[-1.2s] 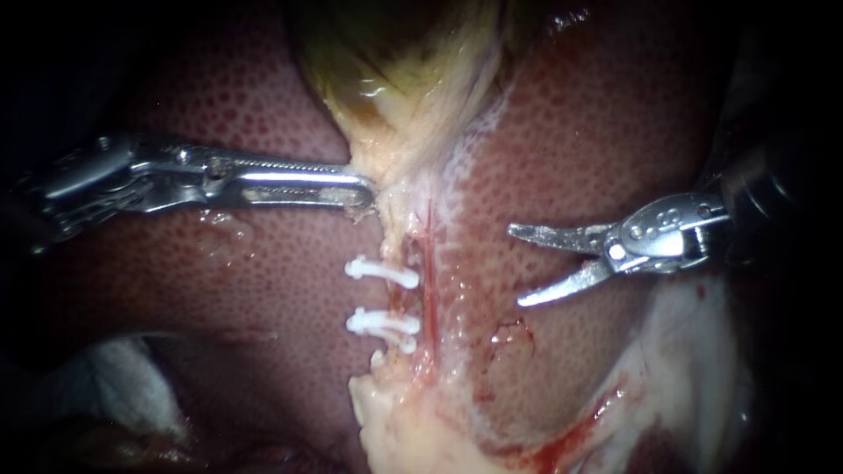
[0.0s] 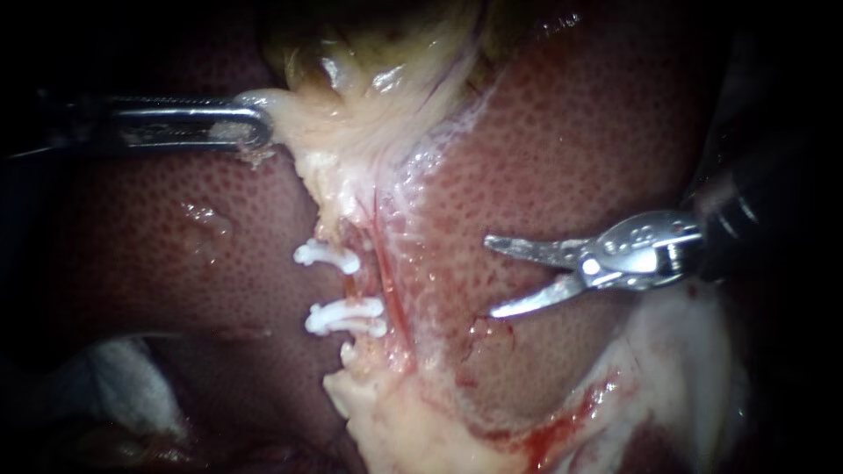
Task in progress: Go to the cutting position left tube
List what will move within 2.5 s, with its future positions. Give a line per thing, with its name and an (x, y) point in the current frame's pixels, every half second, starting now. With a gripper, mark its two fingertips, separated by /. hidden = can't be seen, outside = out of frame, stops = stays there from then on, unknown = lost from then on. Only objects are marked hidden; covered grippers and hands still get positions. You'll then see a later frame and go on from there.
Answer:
tube with white clips: (350, 283) (354, 288) (356, 291) (358, 293) stops
left gripper: (270, 112)/(273, 130) (275, 122)/(277, 141) (278, 130)/(281, 149) (284, 135)/(287, 154) (291, 139)/(294, 157) (294, 140)/(296, 158)
right gripper: (485, 241)/(491, 313) (402, 262)/(402, 330) (353, 270)/(353, 334) (343, 275)/(329, 335) (329, 294)/(314, 334) (315, 321)/(308, 328)

